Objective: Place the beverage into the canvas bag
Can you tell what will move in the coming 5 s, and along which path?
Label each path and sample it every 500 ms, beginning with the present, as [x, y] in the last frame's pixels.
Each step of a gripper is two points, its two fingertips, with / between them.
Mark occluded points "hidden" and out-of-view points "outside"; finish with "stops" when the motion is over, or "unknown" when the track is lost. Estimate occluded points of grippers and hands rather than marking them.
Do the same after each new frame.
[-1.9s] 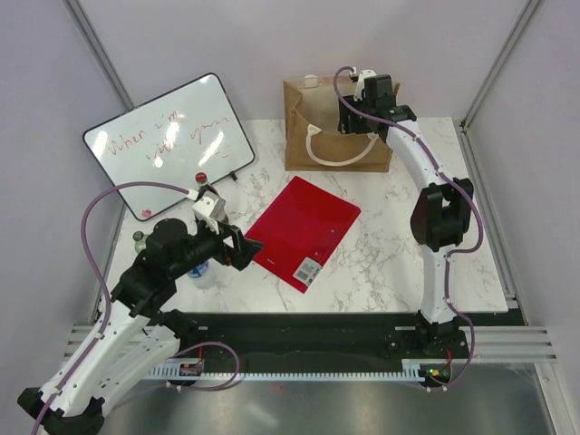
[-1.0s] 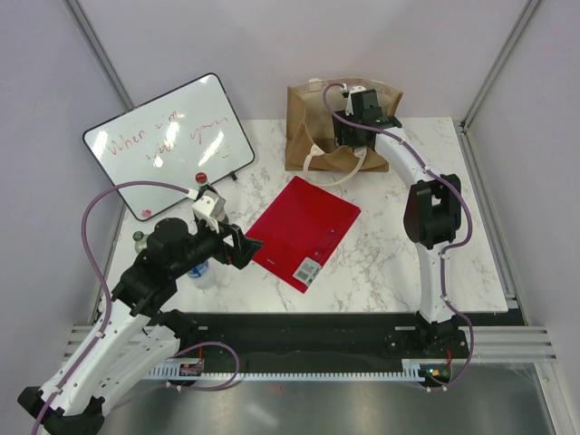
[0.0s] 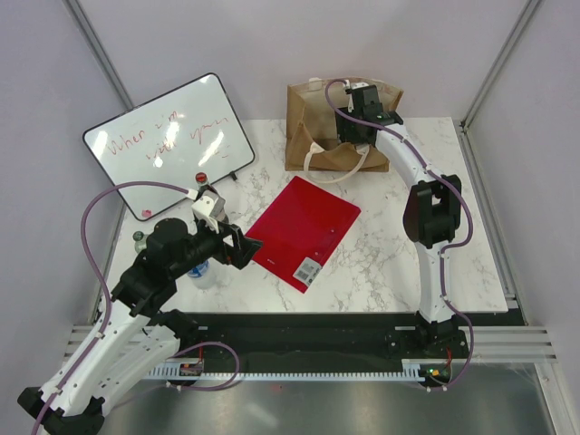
robot's left gripper: [236, 228]/[261, 242] [236, 228]/[261, 242] [236, 228]/[261, 242] [236, 228]/[261, 242] [236, 228]/[261, 242] [223, 223]/[251, 232] [186, 202]/[220, 198] [190, 194]/[221, 189] [193, 198]/[223, 191] [203, 192]/[219, 188] [208, 193]/[225, 190]
robot's right gripper: [342, 140]/[363, 136] [342, 141]/[362, 138] [339, 144]/[362, 140] [340, 138]/[365, 134] [346, 118]/[373, 115] [345, 112]/[373, 109] [311, 167]/[336, 159] [311, 179]/[335, 170] [309, 181]/[332, 171] stops

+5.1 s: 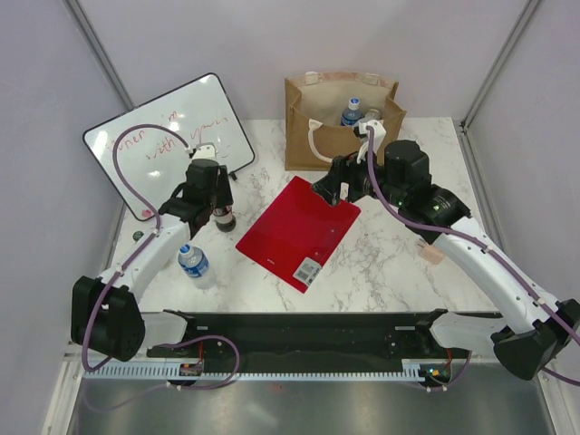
cola bottle with red cap: [219, 204] [234, 186] [260, 140] [295, 109] [311, 85] [317, 72] [316, 96] [311, 115] hidden hidden hidden
robot's left gripper: [209, 194]/[226, 191] [225, 172]/[244, 172] [246, 120]/[266, 122] [288, 77]/[308, 80] [307, 69]/[327, 73] [310, 44]/[331, 48] [308, 64]/[325, 68] [307, 78]/[321, 82] [305, 110]/[317, 114] [306, 115]/[316, 119] [312, 99]/[328, 106]
robot's right gripper: [312, 186]/[334, 175] [319, 186]/[343, 179] [334, 168]/[361, 175] [338, 163]/[364, 170] [339, 164]/[366, 169] [336, 165]/[363, 168] [327, 169]/[353, 171] [321, 172]/[346, 173] stops

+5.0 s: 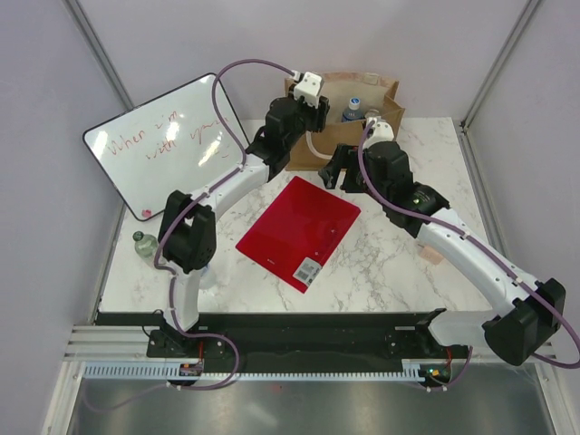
water bottle with blue label: [196, 266] [196, 266] [196, 266] [196, 266] [196, 266] [195, 266] [196, 260] [226, 168] [291, 69] [328, 68] [330, 89]
robot's left gripper: [313, 99]/[329, 106] [293, 95]/[320, 103] [205, 151]/[243, 151] [131, 178]/[171, 173] [131, 185]/[171, 180] [125, 186]/[165, 181] [128, 192]/[169, 186] [146, 195]/[185, 192] [213, 214]/[244, 219] [222, 216]/[252, 222] [224, 219]/[254, 226]
robot's right gripper: [321, 171]/[346, 172] [328, 169]/[354, 167] [265, 218]/[287, 204] [186, 273]/[205, 243] [176, 271]/[195, 242] [183, 272]/[199, 249] [190, 264]/[200, 248] [213, 175]/[229, 163] [282, 60]/[303, 54] [321, 61]/[340, 57] [320, 84]/[337, 80]

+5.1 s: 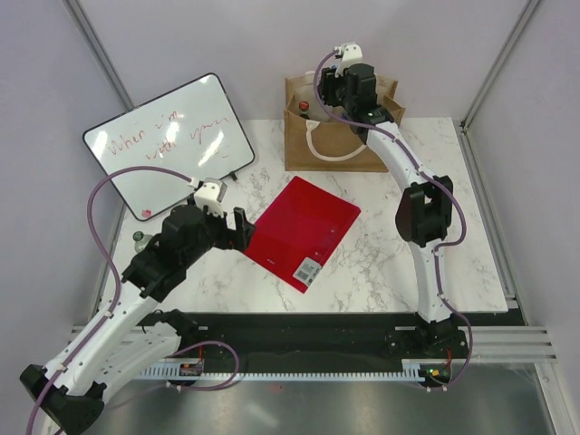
water bottle with blue label: [330, 92] [319, 110] [319, 111] [319, 111] [318, 111] [315, 117] hidden hidden hidden hidden hidden
robot's left gripper: [224, 219]/[254, 226] [225, 219]/[255, 226] [225, 219]/[255, 226] [225, 219]/[255, 226] [225, 218]/[254, 226] [225, 218]/[254, 226] [225, 218]/[254, 226] [216, 217]/[247, 220] [138, 217]/[167, 201] [121, 240]/[139, 222] [130, 245]/[144, 230]
robot's right gripper: [319, 87]/[335, 83] [311, 102]/[326, 99] [309, 102]/[324, 99] [305, 104]/[320, 100] [304, 104]/[322, 99] [306, 98]/[327, 93] [307, 87]/[329, 82] [320, 75]/[343, 71] [320, 135]/[342, 133] [319, 146]/[340, 143] [319, 148]/[340, 145]

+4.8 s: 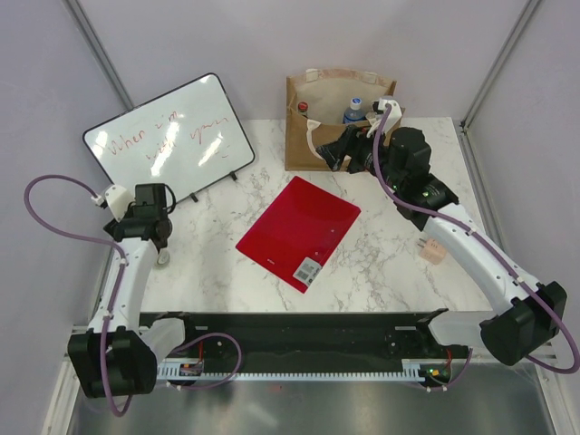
clear glass bottle with green cap: [151, 250] [160, 247] [178, 240] [212, 234] [218, 233] [221, 233] stops
robot's left gripper: [128, 247]/[143, 230] [137, 238]/[144, 231] [161, 229]/[169, 222] [201, 217]/[210, 215] [205, 206]/[227, 203] [184, 200]/[210, 189] [178, 227]/[197, 209] [185, 233]/[203, 216] [185, 233]/[202, 216] [180, 237]/[197, 219] [180, 238]/[197, 219]
robot's right gripper: [319, 148]/[339, 145] [321, 149]/[342, 145] [319, 154]/[339, 151] [307, 167]/[327, 162] [302, 176]/[322, 170] [275, 202]/[295, 190] [249, 223]/[257, 215] [227, 237]/[238, 217] [218, 247]/[228, 223] [208, 238]/[219, 215] [213, 240]/[221, 221]

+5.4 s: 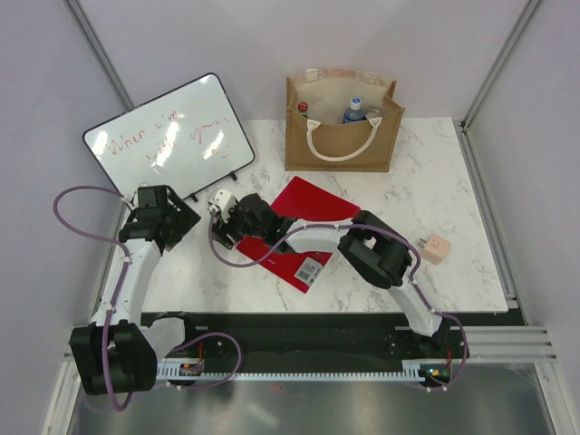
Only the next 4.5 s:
cola bottle with red cap: [304, 130] hidden [304, 130] [304, 130] [304, 130] [304, 133] [303, 138] [303, 141] [303, 140] [303, 136]
clear glass bottle with green cap: [224, 230] [247, 161] [305, 95] [338, 87] [342, 98] hidden hidden hidden hidden hidden
robot's left gripper: [179, 237]/[196, 219] [186, 232]/[204, 214] [205, 223]/[223, 210] stops
robot's right gripper: [213, 235]/[223, 216] [221, 162]/[238, 145] [298, 68]/[322, 57] [331, 75]/[354, 69] [325, 101]/[345, 96] [323, 105]/[343, 100] [325, 114]/[344, 107] [325, 121]/[344, 115] [322, 120]/[344, 114] [321, 114]/[345, 107]

